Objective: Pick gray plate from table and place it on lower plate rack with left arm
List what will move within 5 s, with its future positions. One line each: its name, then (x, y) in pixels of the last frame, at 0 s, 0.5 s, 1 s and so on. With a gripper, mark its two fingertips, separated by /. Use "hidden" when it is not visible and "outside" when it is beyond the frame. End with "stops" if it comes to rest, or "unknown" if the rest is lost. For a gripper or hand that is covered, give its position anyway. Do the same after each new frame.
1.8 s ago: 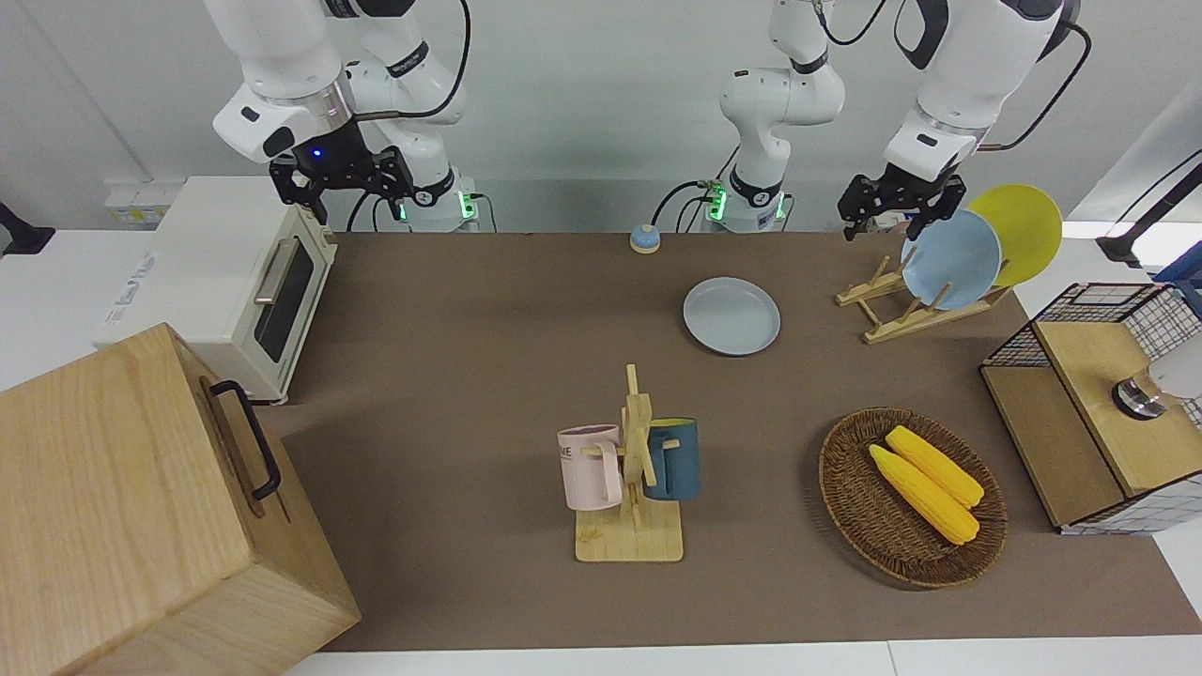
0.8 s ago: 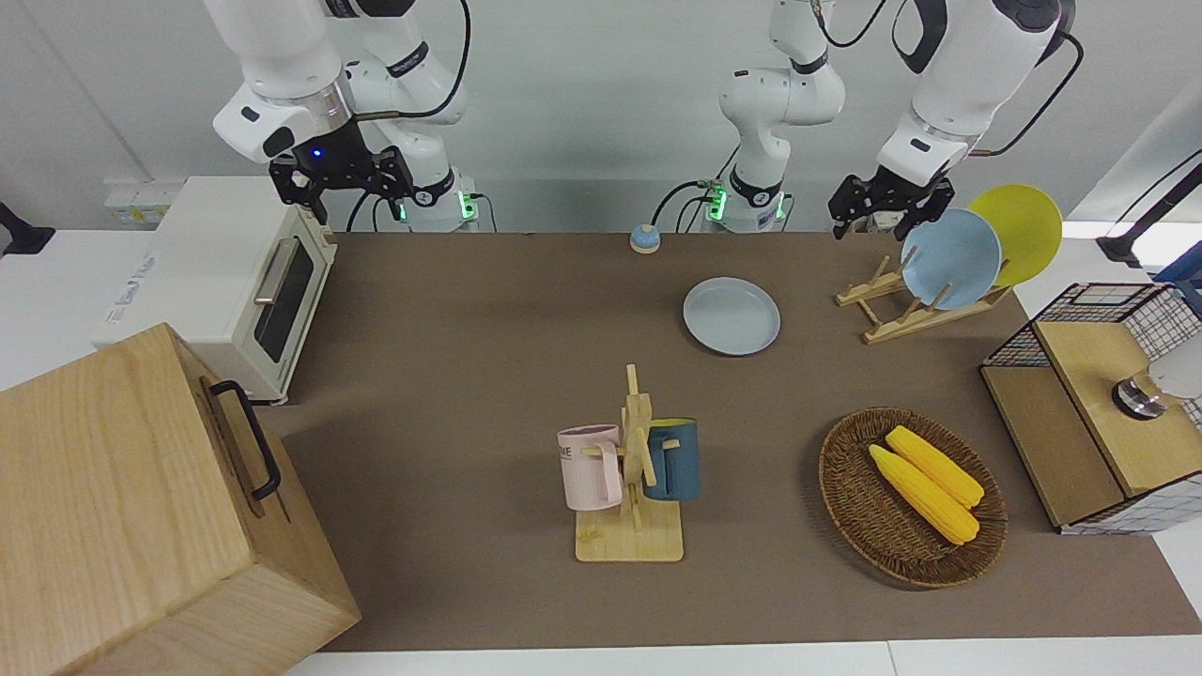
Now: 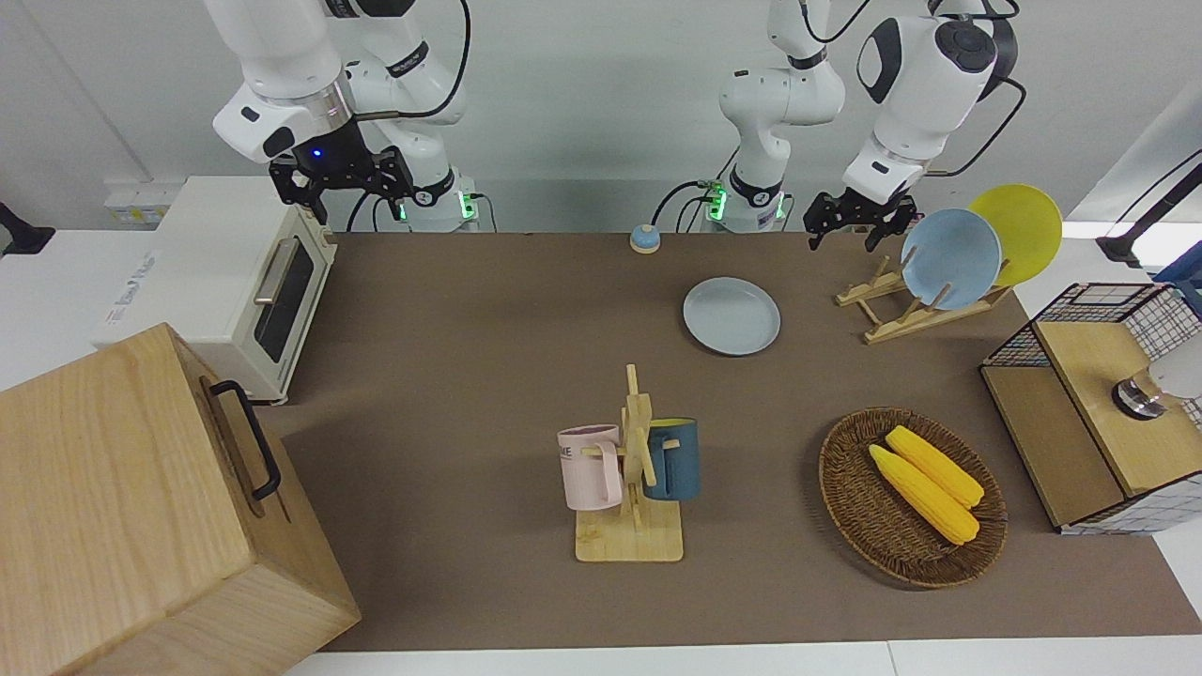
gray plate: (731, 315) (731, 315) (731, 315) (731, 315) (731, 315) (731, 315) (731, 316) (733, 318) (742, 320) (755, 296) (766, 278)
robot's left gripper: (814, 246)/(866, 247) (791, 274)/(839, 274) (775, 293)/(821, 292) (764, 306)/(808, 305) (758, 313)/(800, 313) (762, 317)/(790, 317) (773, 318)/(777, 318) (775, 318)/(777, 318) (788, 315)/(789, 315) (809, 291)/(811, 291) (817, 270)/(819, 270)

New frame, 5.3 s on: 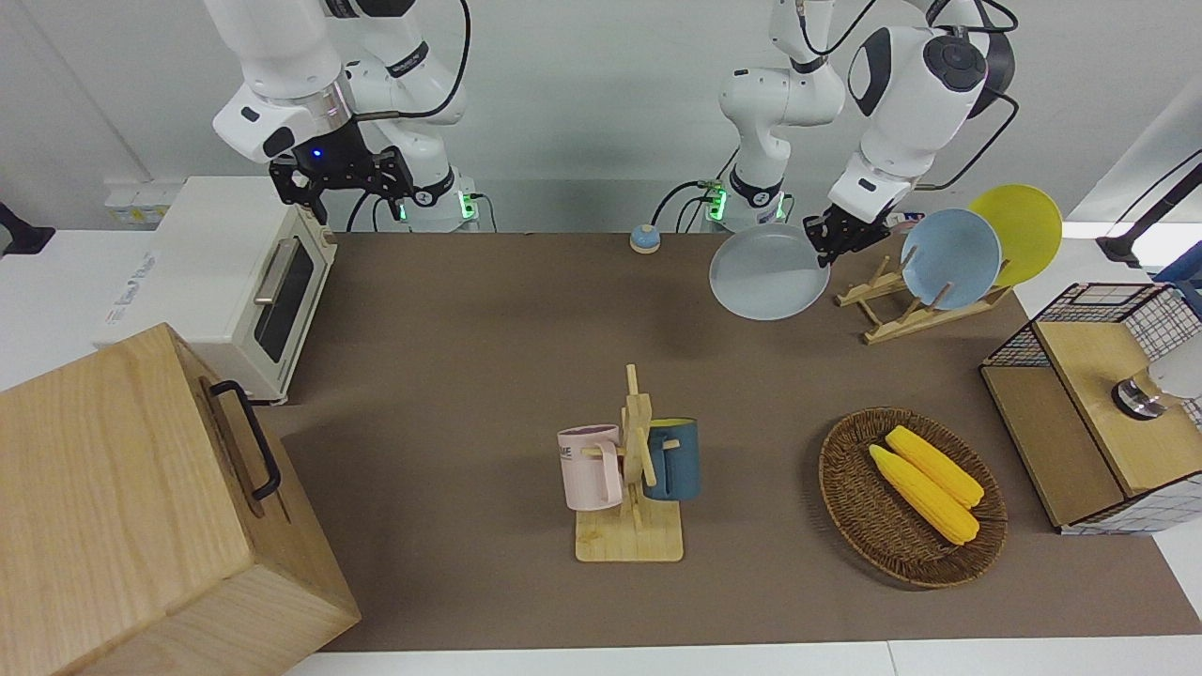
gray plate: (770, 272) (818, 260) (852, 259) (886, 258) (920, 257) (906, 268) (892, 284) stops
robot's left gripper: (823, 263)/(825, 263) (870, 245)/(873, 245) (921, 226)/(923, 226) (950, 219)/(952, 218) (964, 220)/(967, 219) (945, 233)/(947, 232) (930, 251)/(933, 250) (924, 261)/(934, 256) (912, 266)/(946, 250) (895, 268)/(931, 253) (879, 263)/(918, 252)

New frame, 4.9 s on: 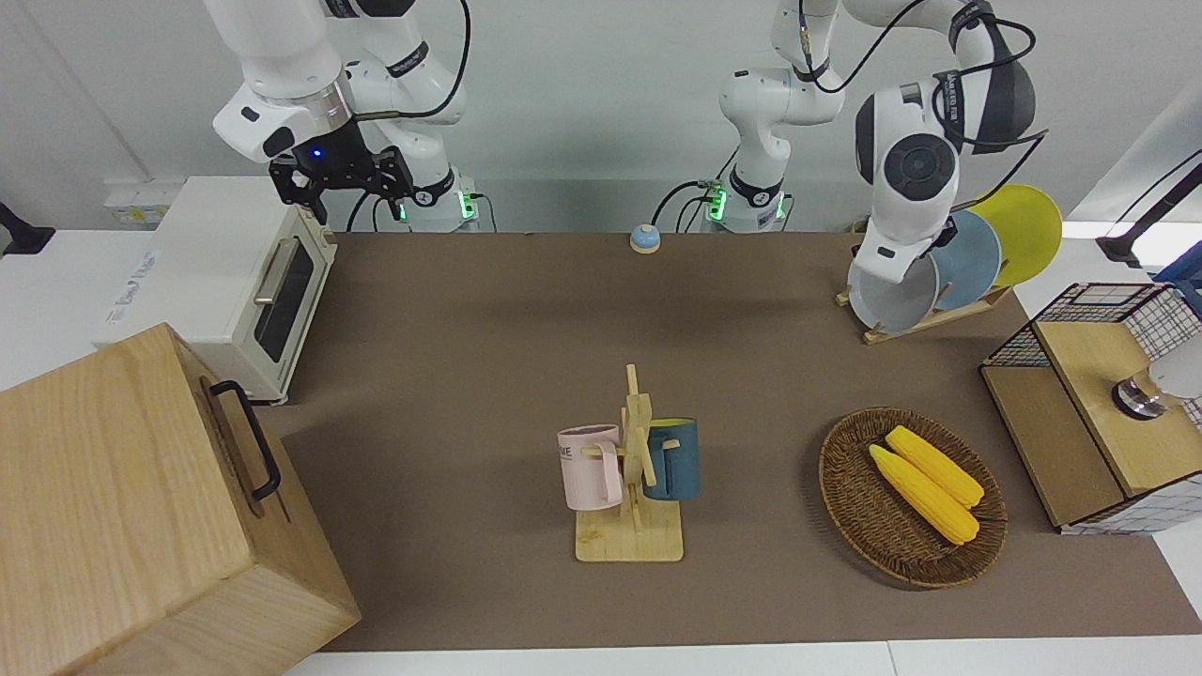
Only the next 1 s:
robot's left gripper: (880, 265)/(918, 253) (869, 259)/(908, 251) (851, 249)/(906, 245)

